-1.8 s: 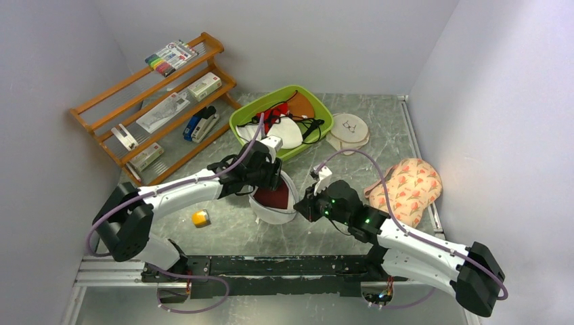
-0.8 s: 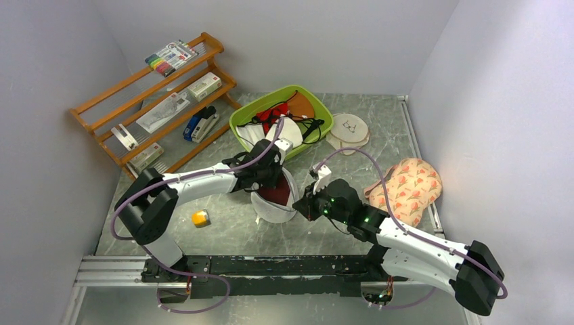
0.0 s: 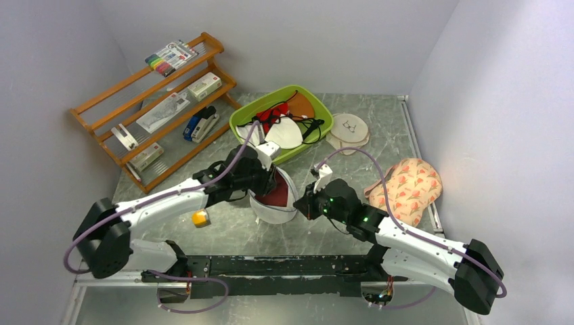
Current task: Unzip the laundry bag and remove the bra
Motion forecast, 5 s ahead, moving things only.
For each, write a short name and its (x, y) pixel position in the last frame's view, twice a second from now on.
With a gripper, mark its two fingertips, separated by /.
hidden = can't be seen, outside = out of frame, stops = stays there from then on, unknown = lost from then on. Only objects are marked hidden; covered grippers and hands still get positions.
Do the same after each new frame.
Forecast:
white mesh laundry bag: (274, 196) (274, 196) (272, 197) (269, 197) (267, 198) (270, 203) (270, 208) (265, 212) stops
dark red bra: (274, 191) (273, 192) (273, 192) (274, 193) (276, 196) (281, 185) (279, 173) (256, 161) (250, 140) (258, 125) (264, 112)
robot's left gripper: (271, 181)/(276, 184) (273, 169)/(283, 175) (274, 171)/(282, 177) (276, 179)/(276, 179) (281, 188)/(281, 188) (284, 196)/(284, 196) (266, 163)/(266, 163) (246, 146)/(246, 146) (235, 121)/(235, 121) (255, 118)/(255, 118) (265, 87)/(265, 87)
robot's right gripper: (294, 203)/(295, 203) (293, 204)/(294, 204) (293, 203)/(293, 203) (294, 203)/(295, 202) (297, 200)/(298, 200) (303, 193)/(303, 193) (302, 196)/(303, 195) (302, 197)/(302, 197) stops

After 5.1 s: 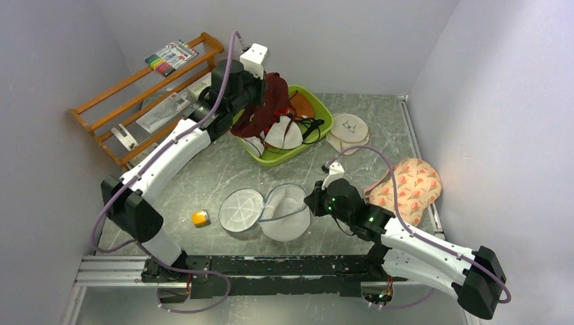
white mesh laundry bag: (265, 212) (266, 212) (270, 210) (270, 210) (270, 210) (274, 208) (276, 207) (276, 207) (276, 207) (273, 204) (263, 196)
dark red bra: (264, 110) (278, 113) (284, 128) (285, 126) (285, 123) stops
robot's left gripper: (268, 85)/(268, 85) (281, 88)/(281, 88) (287, 116)/(287, 116) (280, 124)/(283, 126) (270, 108)/(281, 114) (256, 156)/(270, 161) (240, 189)/(253, 192) (227, 202)/(239, 199) (227, 207)/(234, 205) (231, 207)/(236, 207) (229, 196)/(229, 196)
robot's right gripper: (306, 199)/(306, 198) (307, 197)/(307, 197) (310, 194)/(310, 194) (311, 195)/(311, 195) (307, 195)/(308, 195) (309, 192)/(309, 192) (312, 191)/(314, 190) stops

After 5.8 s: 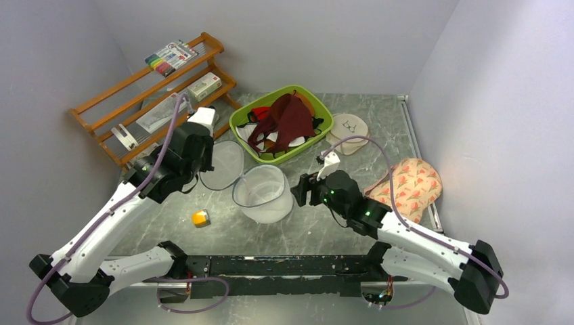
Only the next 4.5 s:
white mesh laundry bag: (248, 183) (257, 187) (262, 192) (263, 197) stops
robot's left gripper: (208, 153)/(208, 153) (241, 155)/(241, 155) (268, 201)/(268, 201) (281, 207)/(288, 219) (263, 185)/(280, 201) (227, 157)/(246, 160) (187, 103)/(211, 105) (155, 90)/(185, 94) (99, 99)/(138, 102) (109, 100)/(147, 102)
robot's right gripper: (292, 188)/(309, 182) (316, 172)/(341, 169) (352, 161)/(378, 163) (354, 165)/(380, 167) (350, 165)/(376, 167) (317, 174)/(345, 171) (346, 151)/(372, 157) (380, 115)/(411, 124) (408, 118)/(443, 126) (404, 119)/(438, 128)

